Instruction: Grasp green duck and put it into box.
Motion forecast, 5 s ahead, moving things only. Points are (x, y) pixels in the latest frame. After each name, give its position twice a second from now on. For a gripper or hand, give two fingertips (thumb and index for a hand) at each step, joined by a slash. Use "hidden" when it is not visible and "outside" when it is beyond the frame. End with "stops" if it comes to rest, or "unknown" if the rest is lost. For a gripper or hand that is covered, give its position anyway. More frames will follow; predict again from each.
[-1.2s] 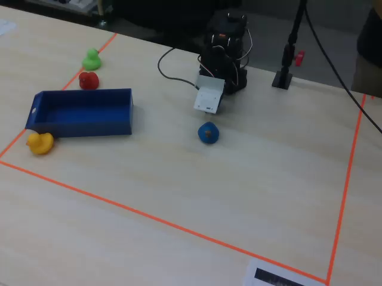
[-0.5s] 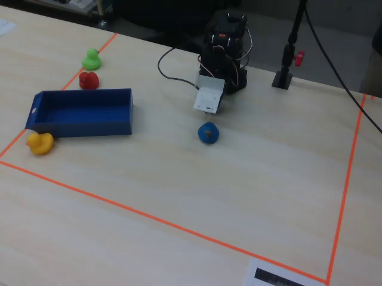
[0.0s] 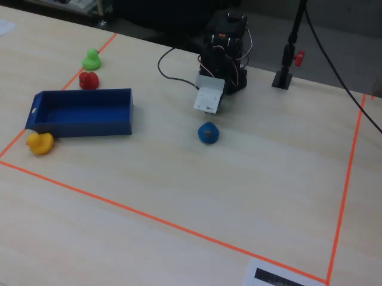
black robot gripper: (209, 113)/(205, 113) (209, 113)/(205, 113) (209, 113)/(205, 113) (210, 114)/(206, 113) (165, 85)/(161, 80) (108, 50)/(106, 38) (94, 40)/(94, 24) (96, 53)/(98, 37) (90, 63)/(94, 47) (87, 67)/(91, 52) (86, 71)/(90, 56)
human hand: outside outside outside outside outside outside outside (381, 74)/(378, 83) (379, 74)/(373, 87) (376, 76)/(367, 91) (372, 79)/(362, 92)

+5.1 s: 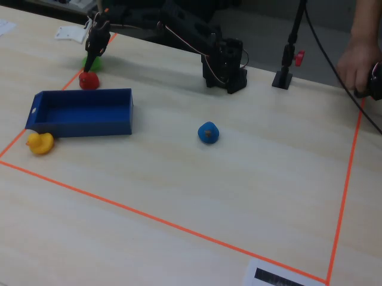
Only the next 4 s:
green rubber duck: (92, 61) (90, 53) (94, 61) (99, 83) (99, 106) (97, 114) stops
black robot gripper: (85, 72)/(90, 57) (83, 61)/(86, 51) (88, 70)/(89, 60) (95, 93)/(94, 83) (96, 112)/(95, 100) (101, 99)/(98, 91) (164, 101)/(159, 99) (206, 113)/(201, 112) (209, 113)/(204, 113)
human hand: (371, 79)/(360, 92) (379, 69)/(373, 78) outside outside outside outside outside outside outside

